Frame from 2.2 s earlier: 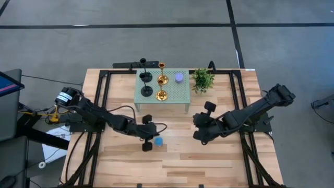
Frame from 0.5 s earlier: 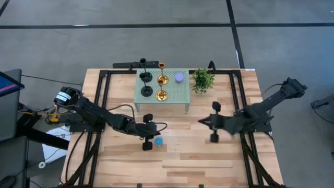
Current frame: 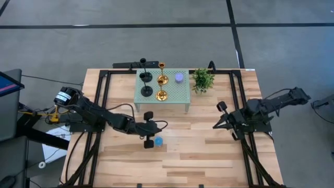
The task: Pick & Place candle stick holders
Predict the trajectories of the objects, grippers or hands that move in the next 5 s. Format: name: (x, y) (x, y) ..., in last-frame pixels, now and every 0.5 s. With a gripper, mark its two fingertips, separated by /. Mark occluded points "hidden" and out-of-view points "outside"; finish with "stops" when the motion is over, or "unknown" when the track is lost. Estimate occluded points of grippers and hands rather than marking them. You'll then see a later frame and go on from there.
robot's left gripper: (162, 131)/(161, 131) (160, 132)/(160, 132) (158, 136)/(158, 137) (160, 134)/(159, 137) (161, 137)/(160, 140) (162, 136)/(161, 139) (161, 138)/(160, 141) (160, 138)/(160, 141) (158, 139)/(158, 141) (158, 139)/(158, 140) (159, 137)/(159, 137)

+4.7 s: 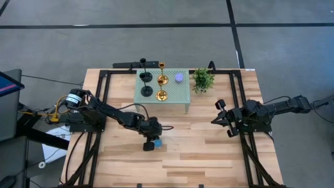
small blue candle: (158, 143) (163, 139) (168, 136) (176, 111) (186, 96) (190, 95) (187, 96) (185, 98) (183, 97) stops
robot's left gripper: (158, 139)/(158, 139) (163, 137)/(163, 137) (167, 131)/(167, 131) (177, 109)/(177, 109) (186, 89)/(186, 90) (186, 84)/(186, 84) (185, 86)/(185, 86) (183, 94)/(183, 94) (178, 95)/(178, 95) stops

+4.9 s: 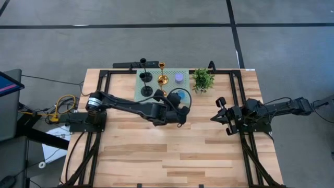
robot's left gripper: (177, 93)/(177, 93) (178, 93)/(178, 93) (178, 93)/(178, 93) (178, 91)/(178, 91) (178, 91)/(178, 91) (176, 88)/(178, 89) (185, 100)/(186, 100) (177, 117)/(177, 117) (150, 133)/(150, 133) (139, 137)/(139, 137) (132, 138)/(132, 138)

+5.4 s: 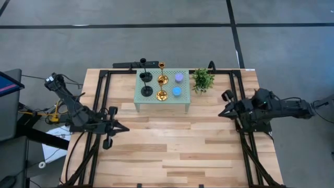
robot's left gripper: (129, 130)/(129, 130) (122, 114)/(122, 114) (116, 111)/(116, 111) (116, 109)/(116, 109) (116, 106)/(116, 106) (118, 115)/(118, 115) (125, 123)/(125, 123) (123, 122)/(123, 122) (115, 117)/(115, 117) (118, 121)/(118, 121) (129, 119)/(129, 119)
robot's right gripper: (219, 116)/(219, 116) (228, 111)/(228, 111) (229, 109)/(229, 109) (227, 102)/(227, 102) (228, 101)/(228, 101) (225, 100)/(225, 100) (224, 100)/(224, 100) (225, 102)/(225, 102) (225, 105)/(225, 105) (228, 104)/(228, 104) (228, 104)/(228, 104)

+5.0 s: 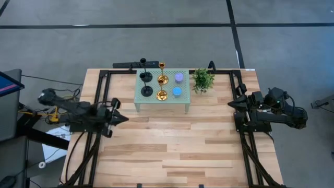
robot's left gripper: (129, 119)/(129, 119) (129, 112)/(129, 112) (121, 113)/(121, 113) (120, 111)/(120, 112) (122, 105)/(122, 106) (122, 106)/(122, 106) (125, 107)/(125, 107) (125, 107)/(125, 107) (125, 107)/(125, 107) (125, 107)/(125, 107) (125, 102)/(125, 102)
robot's right gripper: (228, 104)/(228, 104) (227, 105)/(227, 105) (227, 105)/(227, 105) (238, 102)/(238, 102) (239, 100)/(239, 100) (236, 106)/(236, 106) (220, 111)/(220, 111) (214, 114)/(214, 114) (211, 115)/(211, 115) stops

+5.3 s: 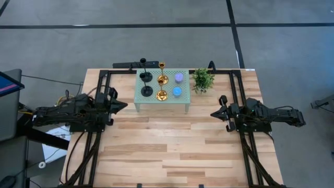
robot's left gripper: (128, 104)/(128, 104) (133, 110)/(133, 110) stops

